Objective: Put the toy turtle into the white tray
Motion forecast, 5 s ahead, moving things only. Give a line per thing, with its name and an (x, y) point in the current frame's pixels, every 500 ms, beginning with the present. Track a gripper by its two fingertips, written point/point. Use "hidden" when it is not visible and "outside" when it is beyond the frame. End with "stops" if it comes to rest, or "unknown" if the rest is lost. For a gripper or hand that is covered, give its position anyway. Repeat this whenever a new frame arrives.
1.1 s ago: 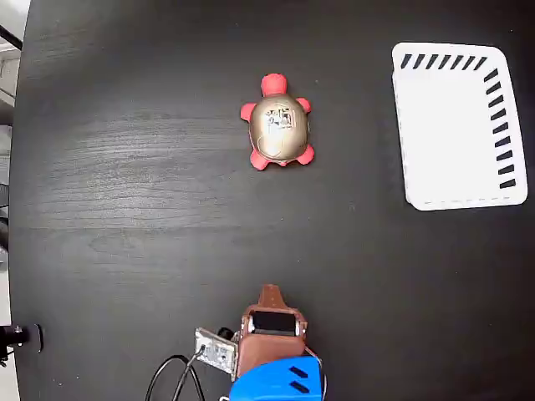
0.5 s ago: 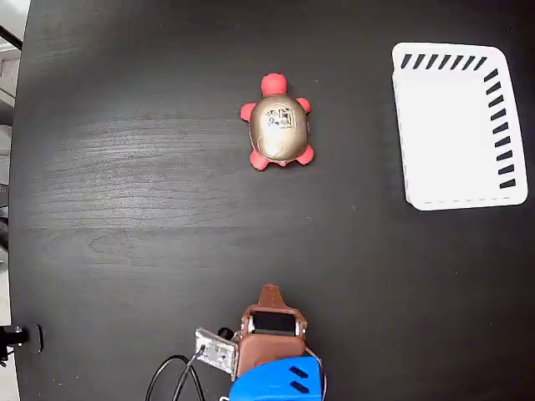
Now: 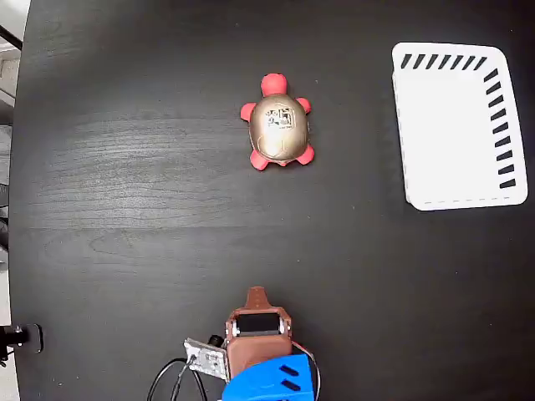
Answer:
red and gold toy turtle: (278, 124) (278, 124) (278, 124) (278, 124) (278, 124) (278, 124) (278, 124) (279, 124) (287, 117) (301, 106) (314, 94)
brown robot gripper: (256, 290)/(257, 287) (257, 251)/(259, 247) (258, 212)/(262, 207) (258, 177)/(268, 170) (255, 162)/(289, 146) (251, 147)/(309, 123) (250, 139)/(319, 114) (250, 137)/(313, 119) (258, 130)/(316, 111) (270, 119)/(330, 95) (283, 109)/(345, 78)

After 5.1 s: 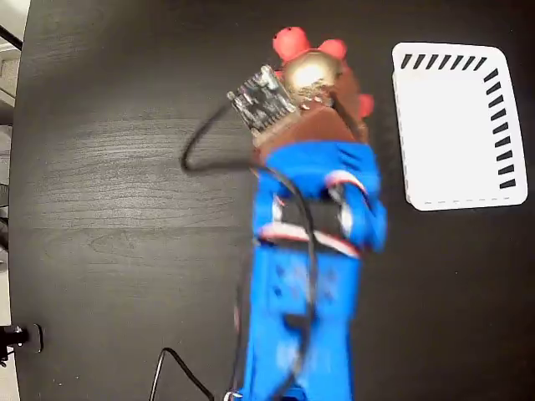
red and gold toy turtle: (318, 91) (375, 98) (433, 105) (453, 117) (448, 132) (458, 135) stops
brown robot gripper: (286, 106)/(349, 74) (347, 113)/(404, 82) (408, 120)/(459, 90) (430, 131)/(478, 102) (426, 144)/(473, 116) (426, 144)/(485, 107) (374, 161)/(414, 134) (317, 179)/(337, 164) (268, 199)/(271, 194) (268, 231)/(270, 227) (268, 263)/(270, 260)

